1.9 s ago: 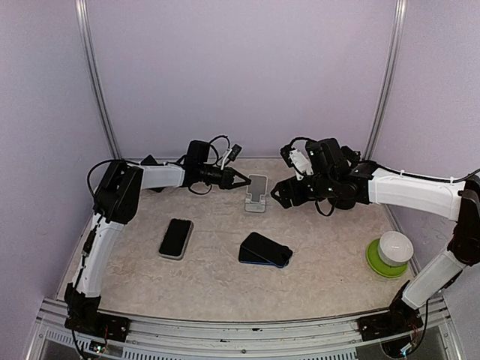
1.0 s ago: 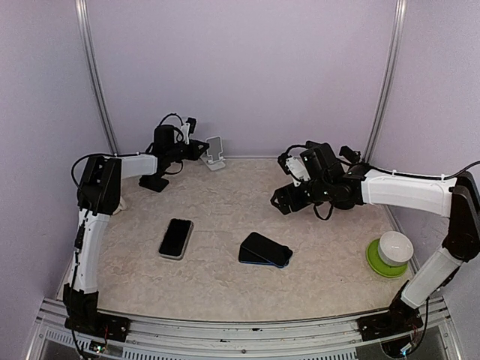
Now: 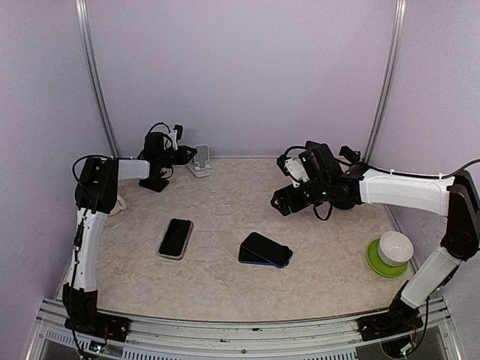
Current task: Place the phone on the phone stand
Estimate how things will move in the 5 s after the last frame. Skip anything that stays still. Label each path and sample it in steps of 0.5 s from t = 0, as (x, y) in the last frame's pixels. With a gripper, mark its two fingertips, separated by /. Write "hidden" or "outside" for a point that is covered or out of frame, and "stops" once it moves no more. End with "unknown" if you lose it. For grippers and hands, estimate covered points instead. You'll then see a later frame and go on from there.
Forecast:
robot's left gripper: (195, 152)/(196, 152) (192, 161)/(201, 160) (186, 151)/(201, 148) (183, 148)/(204, 145) (168, 167)/(191, 162) (132, 166)/(154, 155) (132, 165)/(151, 156) (129, 173)/(150, 167) (127, 173)/(148, 168) (121, 173)/(142, 168) (125, 174)/(147, 169)
robot's right gripper: (273, 203)/(294, 193) (272, 201)/(293, 191) (268, 211)/(291, 198) (268, 214)/(290, 200) (270, 215)/(293, 201) stops

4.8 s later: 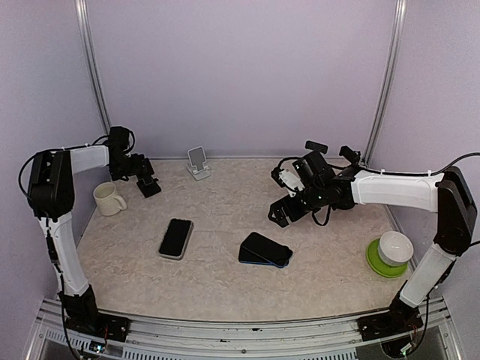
black phone in clear case: (176, 238) (176, 238) (176, 238) (176, 238) (176, 238) (176, 238) (176, 238) (176, 238) (177, 237) (182, 236) (201, 239)
robot's left gripper: (123, 174)/(144, 169) (122, 171)/(145, 165) (132, 148)/(159, 143) (151, 178)/(179, 176) (164, 208)/(192, 209) (167, 223)/(195, 225) (166, 226)/(193, 227) (169, 227)/(191, 228) (170, 224)/(191, 226) (182, 218)/(204, 224) (211, 218)/(229, 233)
robot's right gripper: (270, 217)/(293, 204) (269, 217)/(292, 203) (269, 217)/(292, 203) (269, 216)/(292, 203) (269, 217)/(292, 203) (270, 218)/(293, 204) (271, 221)/(294, 207) (271, 221)/(294, 207) (271, 221)/(294, 207) (264, 223)/(286, 211) (245, 211)/(263, 208)

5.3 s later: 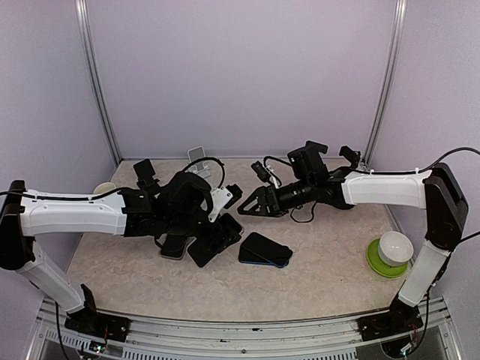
black phone in clear case: (215, 240) (218, 245) (220, 248) (225, 245) (246, 206) (256, 193) (261, 184) (261, 181) (259, 182) (257, 184) (247, 183)
robot's left gripper: (221, 219)/(238, 238) (227, 224)/(243, 246) (229, 228)/(244, 252) (222, 210)/(245, 236) (202, 187)/(226, 190) (209, 185)/(220, 168) (225, 186)/(226, 163) (231, 180)/(227, 157) (233, 181)/(229, 159) (233, 184)/(231, 163) (231, 182)/(230, 165)
robot's right gripper: (239, 212)/(250, 213) (229, 236)/(234, 237) (231, 239)/(231, 239) (235, 234)/(236, 234) (258, 201)/(258, 200) (271, 187)/(272, 185) (274, 191)/(275, 188) (273, 188)/(275, 185) (272, 189)/(273, 187) (269, 192)/(270, 189) (265, 192)/(268, 186)

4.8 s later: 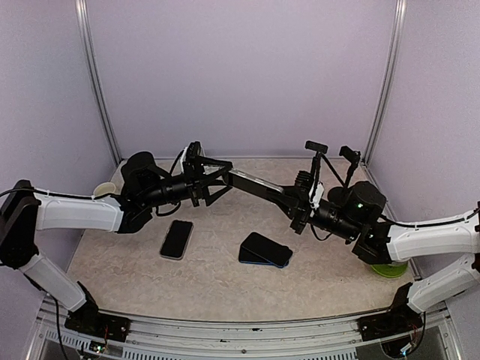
black phone in clear case: (255, 185) (228, 179) (201, 172) (176, 171) (154, 168) (144, 163) stops
robot's left gripper: (232, 183)/(231, 167) (217, 179)/(220, 164) (176, 167)/(189, 153) (147, 167)/(163, 154) (136, 161)/(155, 149) (125, 157)/(144, 147) (122, 157)/(141, 146) (120, 160)/(139, 150) (123, 160)/(141, 151) (125, 159)/(144, 151) (127, 157)/(146, 150)
robot's right gripper: (267, 192)/(268, 190) (256, 203)/(278, 168) (265, 196)/(291, 169) (270, 195)/(297, 171) (271, 195)/(299, 172) (271, 197)/(299, 173) stops

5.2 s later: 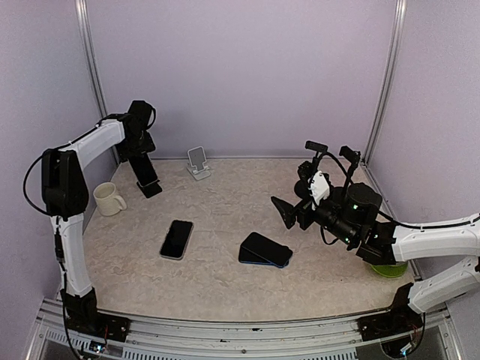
robot's left gripper: (127, 157)/(146, 150) (127, 157)/(146, 149) (127, 156)/(145, 149) (127, 156)/(146, 149) (128, 155)/(147, 149) (128, 157)/(149, 150) (126, 156)/(150, 148) (134, 136)/(159, 125) (164, 140)/(185, 132) (177, 156)/(195, 150) (184, 156)/(197, 152)
robot's right gripper: (272, 199)/(300, 176) (272, 199)/(300, 176) (272, 199)/(300, 176) (272, 199)/(300, 175) (272, 199)/(300, 175) (272, 199)/(300, 175) (272, 199)/(300, 175) (269, 202)/(296, 178) (268, 204)/(294, 181) (269, 209)/(295, 186) (269, 209)/(295, 186)

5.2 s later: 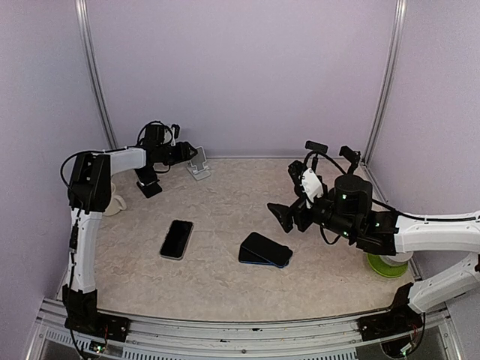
white phone stand: (198, 164) (200, 162) (202, 161) (209, 161) (217, 159) (225, 158) (237, 175) (237, 181) (237, 184) (238, 188) (239, 193)
robot's left gripper: (185, 156)/(196, 152) (190, 157)/(196, 155) (194, 155)/(194, 154) (196, 157)/(196, 157) (207, 151)/(207, 151) (209, 149)/(209, 149) (220, 165)/(220, 165) (223, 173)/(223, 173) (221, 173)/(221, 173) (223, 181)/(223, 181) (224, 180)/(227, 188)
robot's right gripper: (268, 206)/(294, 183) (268, 206)/(294, 183) (267, 205)/(293, 182) (267, 205)/(292, 181) (253, 193)/(279, 174) (262, 186)/(282, 185) (251, 197)/(262, 203) (249, 197)/(255, 206) (248, 200)/(253, 208) (246, 204)/(247, 209) (245, 208)/(245, 209)

